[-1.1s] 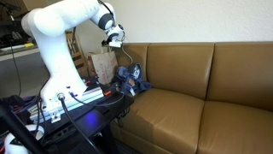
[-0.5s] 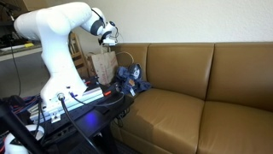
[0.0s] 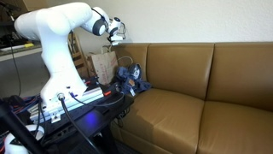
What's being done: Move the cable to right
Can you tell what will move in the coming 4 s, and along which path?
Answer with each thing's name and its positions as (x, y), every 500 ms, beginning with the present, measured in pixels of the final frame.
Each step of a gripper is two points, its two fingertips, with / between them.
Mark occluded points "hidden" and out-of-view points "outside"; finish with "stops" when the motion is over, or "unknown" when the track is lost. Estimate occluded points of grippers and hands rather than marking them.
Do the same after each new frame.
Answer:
white cable with power adapter: (117, 54) (119, 49) (121, 47) (125, 44) (132, 45) (142, 52) (148, 67) (146, 81) (147, 86)
gripper: (112, 43)/(111, 43) (119, 40)/(119, 40) (127, 32)/(127, 32) (135, 20)/(135, 20) (145, 11)/(145, 11) (161, 19)/(160, 19) (168, 48)/(168, 48) (160, 77)/(160, 76) (167, 77)/(164, 76)

